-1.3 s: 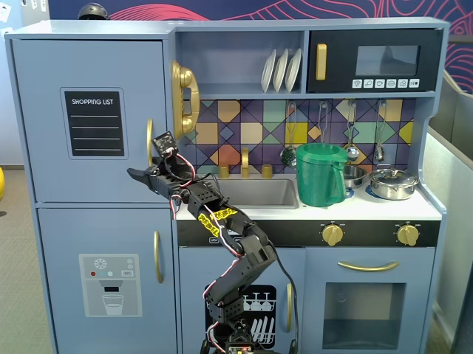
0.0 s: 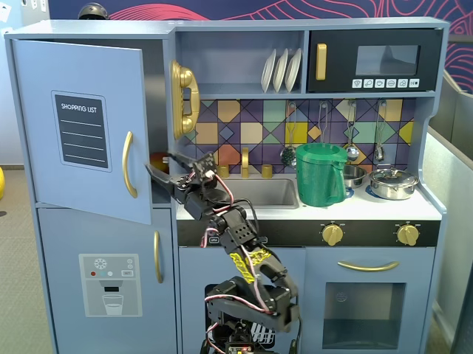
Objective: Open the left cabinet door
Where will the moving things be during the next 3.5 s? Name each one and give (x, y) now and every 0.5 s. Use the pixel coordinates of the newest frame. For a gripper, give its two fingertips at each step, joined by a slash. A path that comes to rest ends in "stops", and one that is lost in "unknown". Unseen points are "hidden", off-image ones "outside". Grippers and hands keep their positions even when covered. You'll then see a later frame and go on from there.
blue shopping list door: (85, 131) (85, 131) (65, 138) (57, 142) stops
black robot gripper: (146, 165)/(168, 153) (152, 171)/(155, 171) (111, 178)/(123, 165) (135, 183)/(144, 176) (205, 182)/(208, 182) (235, 205)/(238, 205) (237, 230)/(240, 230) (239, 246)/(242, 246)

